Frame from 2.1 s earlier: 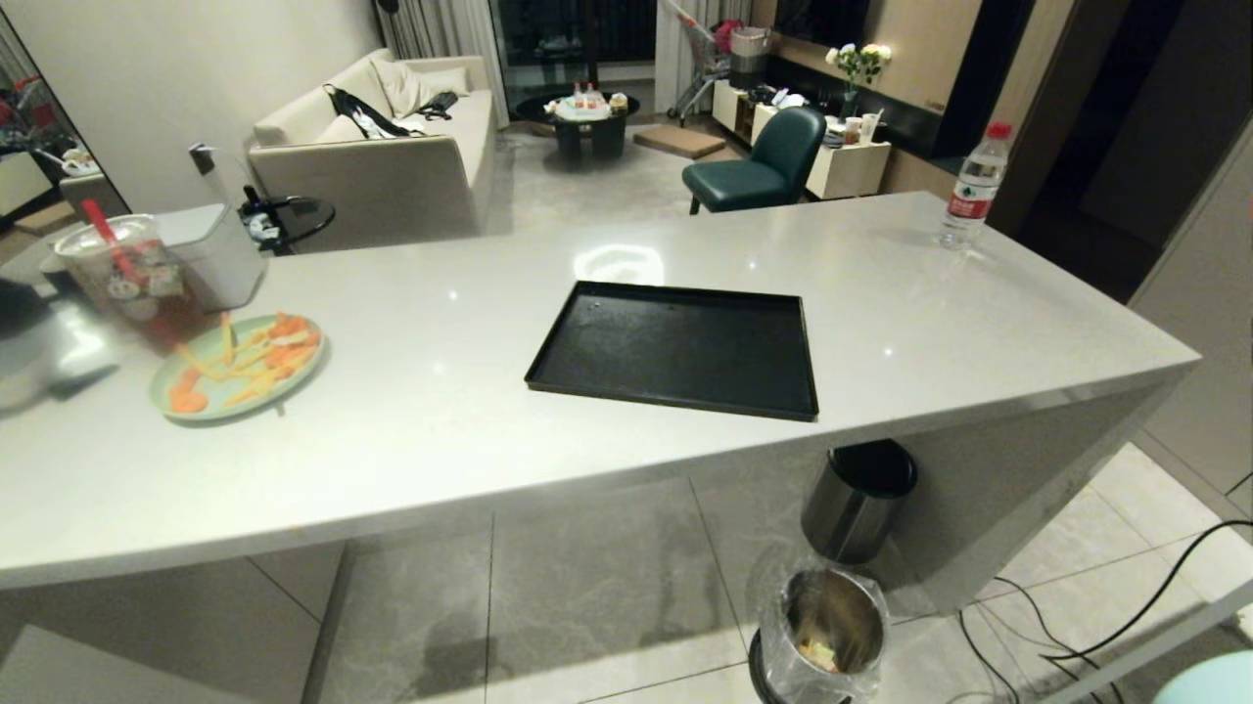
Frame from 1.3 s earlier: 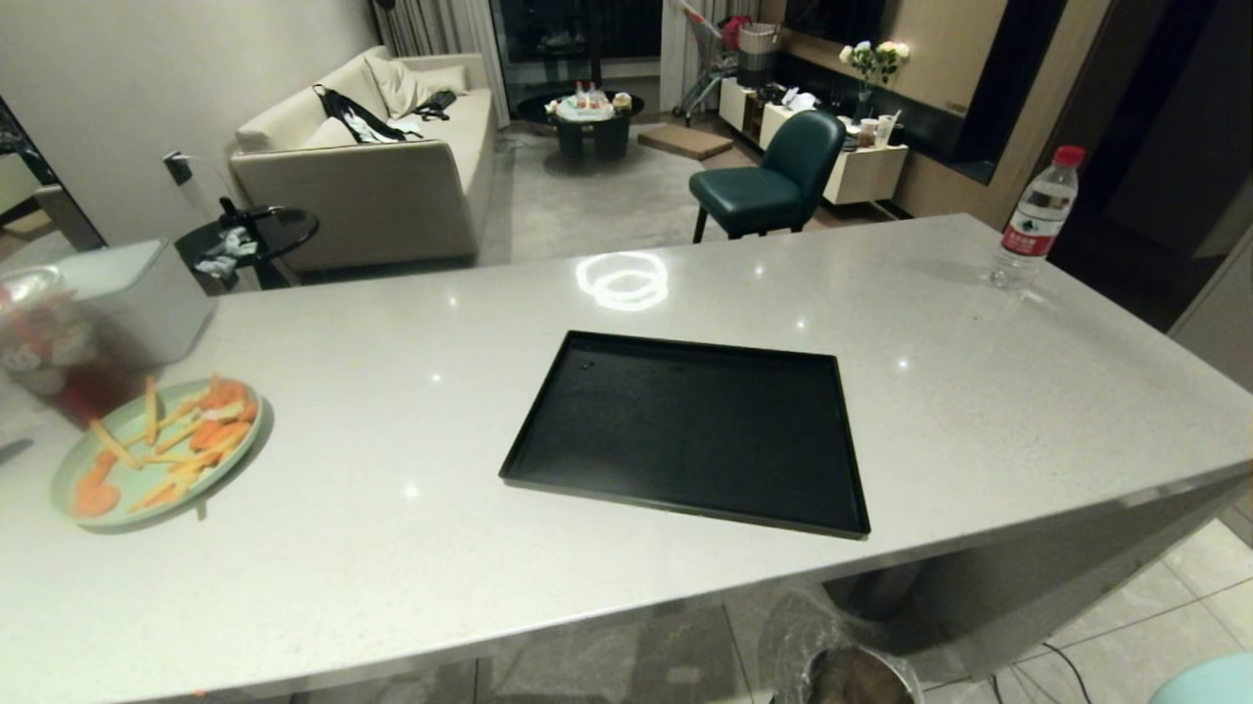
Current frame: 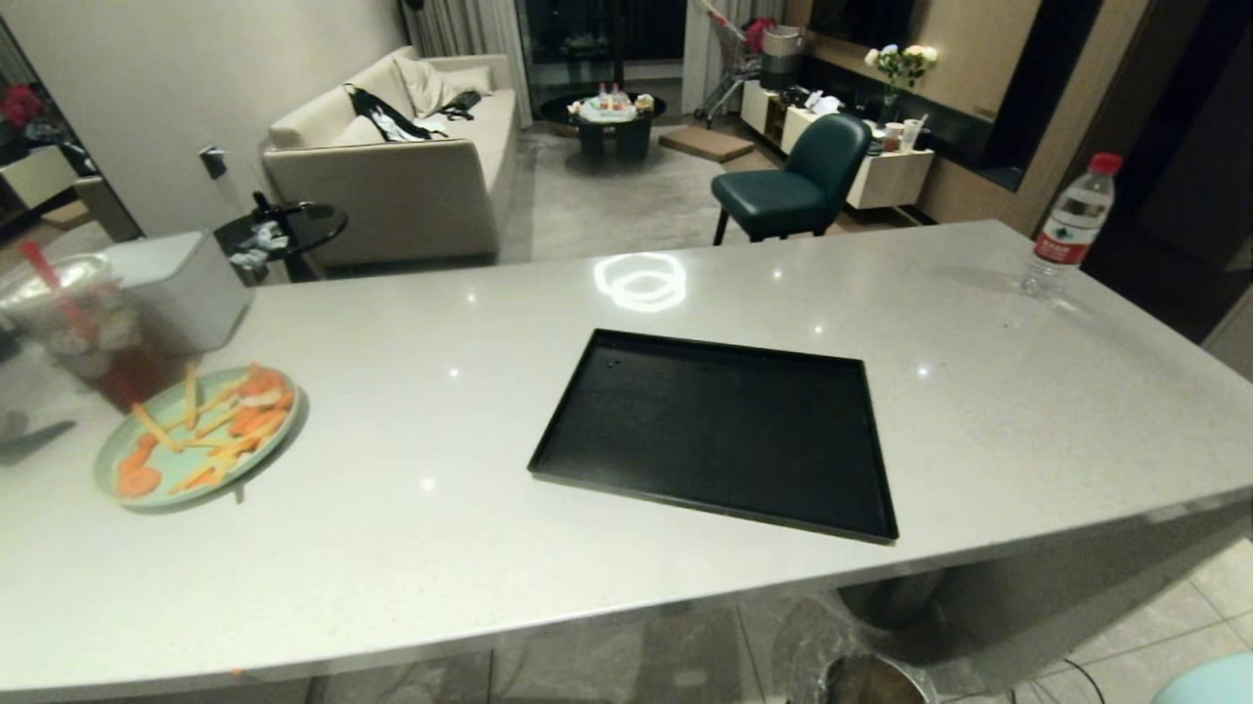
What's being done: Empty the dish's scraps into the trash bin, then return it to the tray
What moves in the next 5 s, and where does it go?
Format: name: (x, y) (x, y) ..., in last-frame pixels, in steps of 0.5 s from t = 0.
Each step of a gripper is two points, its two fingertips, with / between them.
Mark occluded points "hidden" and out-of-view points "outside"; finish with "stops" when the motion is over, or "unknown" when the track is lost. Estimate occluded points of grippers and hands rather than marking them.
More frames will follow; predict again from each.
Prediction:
light blue bowl: (1218, 696) (1218, 695) (1218, 694) (1226, 607) (1235, 507) (1162, 378) (1005, 393) (864, 423) (893, 434) (931, 445) (935, 449)
robot's right gripper: outside outside outside outside outside (1204, 382)/(1209, 383) (934, 403)/(937, 406) (900, 461)/(903, 464) (929, 475)/(933, 479) (971, 485)/(975, 488) (971, 486)/(975, 489)

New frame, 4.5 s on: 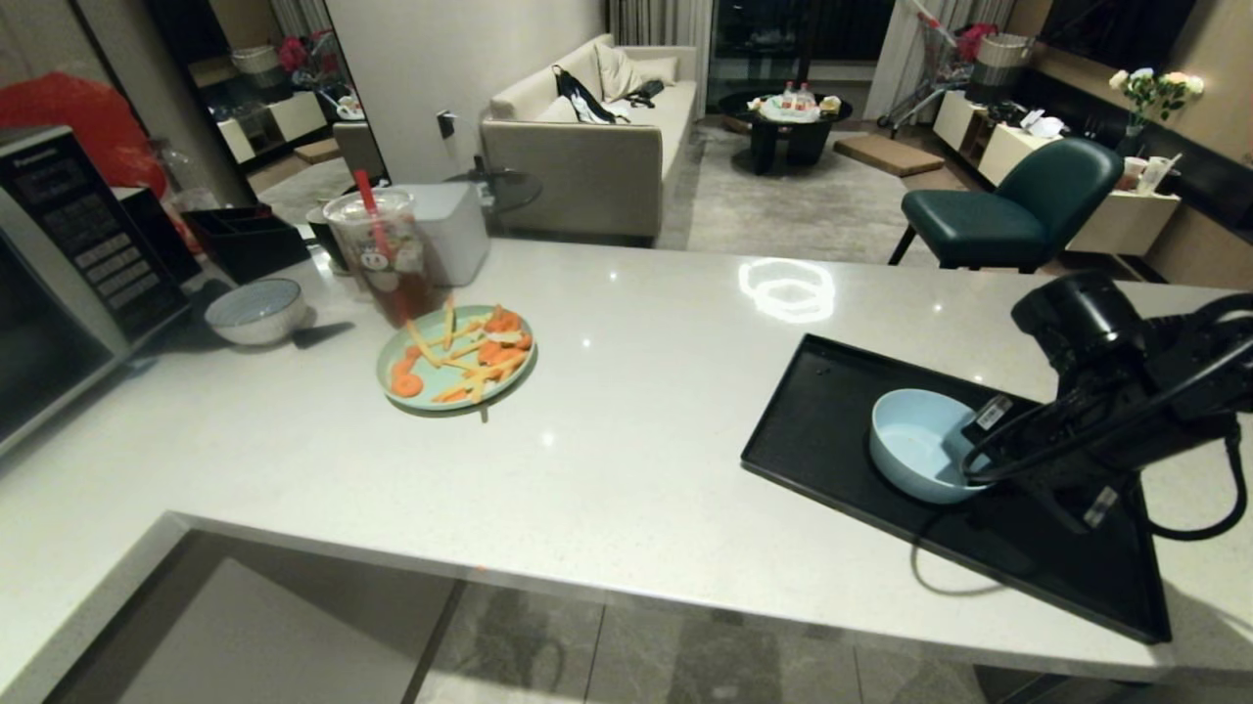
robot's right gripper: (971, 484)/(975, 488) (971, 486)/(975, 489) (960, 484)/(995, 515) (957, 453)/(1030, 515) (995, 434)/(1098, 467) (1025, 442)/(1133, 414) (1050, 429)/(1098, 421) (1155, 437)/(1158, 437) outside outside outside

